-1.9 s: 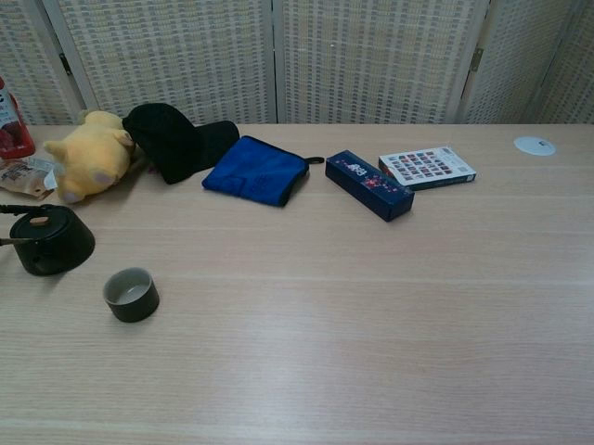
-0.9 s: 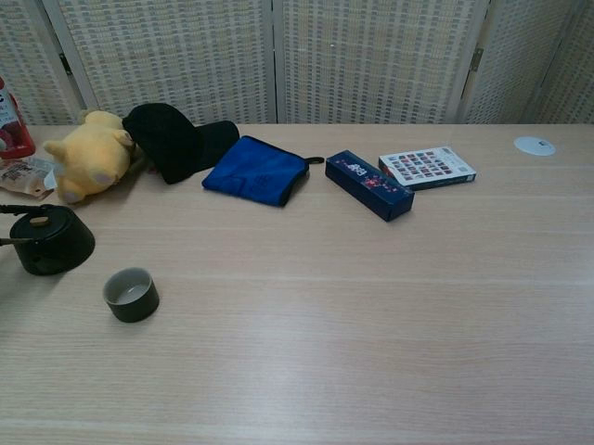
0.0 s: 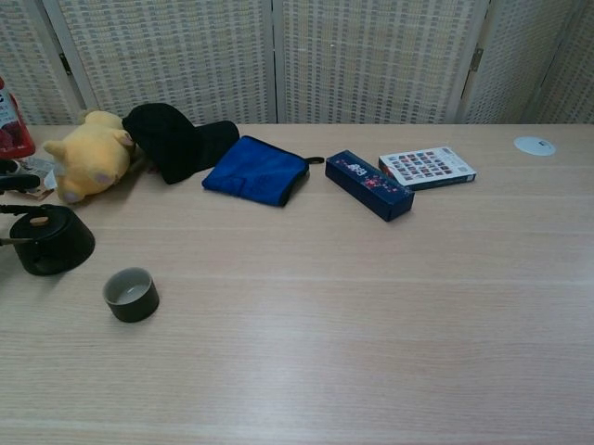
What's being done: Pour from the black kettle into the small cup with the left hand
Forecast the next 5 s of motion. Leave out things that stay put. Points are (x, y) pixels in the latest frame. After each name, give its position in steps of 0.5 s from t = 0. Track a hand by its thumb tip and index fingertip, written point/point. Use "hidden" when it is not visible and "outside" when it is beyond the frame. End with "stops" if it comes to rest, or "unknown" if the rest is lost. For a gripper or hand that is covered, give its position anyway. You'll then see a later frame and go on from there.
black kettle: (49, 239) (44, 243) (39, 251) (42, 253) (45, 259) (45, 259) (45, 259) (45, 259) (45, 259) (45, 261) (44, 264)
left robot hand: (37, 181)/(17, 169) (19, 197)/(3, 210) outside (4, 183)/(0, 201) (9, 262)/(5, 206) (12, 269)/(11, 235) (7, 271)/(7, 258) (17, 267)/(12, 258) (21, 261)/(14, 255) (25, 267)/(13, 260) (26, 275)/(10, 268)

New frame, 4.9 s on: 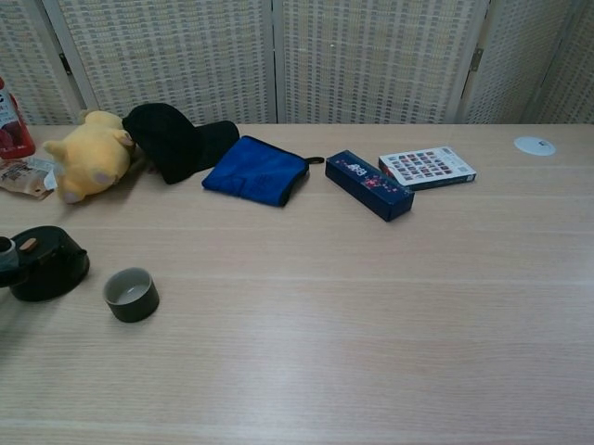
black kettle: (45, 263) (44, 266) (41, 268) (38, 270) (30, 271) (17, 264) (10, 248) (12, 238) (23, 236) (33, 240) (38, 243)
left robot hand: (26, 273)/(11, 266) (26, 282)/(6, 275) (30, 279)/(5, 272) (34, 268)/(4, 266) (40, 227)/(3, 247) (36, 206)/(1, 225) (25, 191)/(0, 208) (23, 177)/(0, 192) (36, 174)/(4, 187) (49, 183)/(13, 190) (53, 192)/(15, 192)

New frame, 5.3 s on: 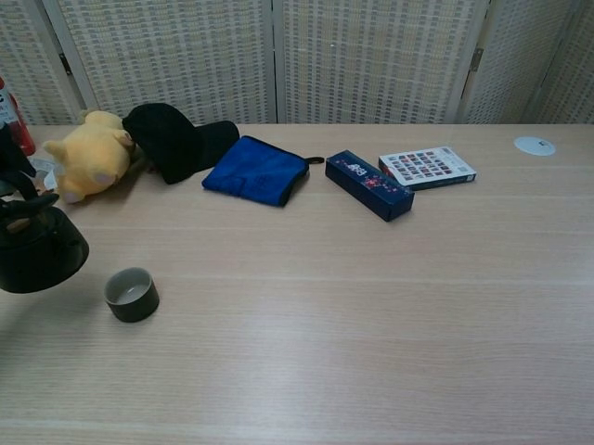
black kettle: (40, 244) (36, 241) (51, 238) (60, 237) (62, 233) (61, 231) (57, 234) (55, 234) (57, 236) (65, 243) (78, 231)
left robot hand: (56, 197)/(15, 192) (71, 204)/(29, 192) (93, 209)/(53, 198) (108, 219)/(68, 208) (114, 223)/(74, 211) (115, 223)/(74, 211) (112, 228)/(70, 215) (111, 228)/(69, 216) (111, 227)/(69, 215) (112, 219)/(69, 208) (109, 184)/(65, 180)

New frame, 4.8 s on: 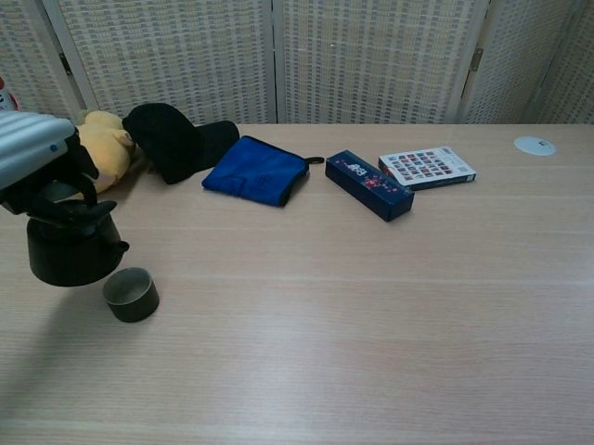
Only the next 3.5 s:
black kettle: (74, 239) (84, 218) (71, 218) (66, 229) (65, 240) (65, 244) (63, 248) (63, 249)
left robot hand: (113, 204)/(70, 194) (103, 155)/(58, 160) (91, 141)/(50, 178) (88, 157)/(44, 188) (88, 174)/(37, 200) (87, 185)/(40, 214) (76, 173)/(48, 204) (21, 168)/(10, 188)

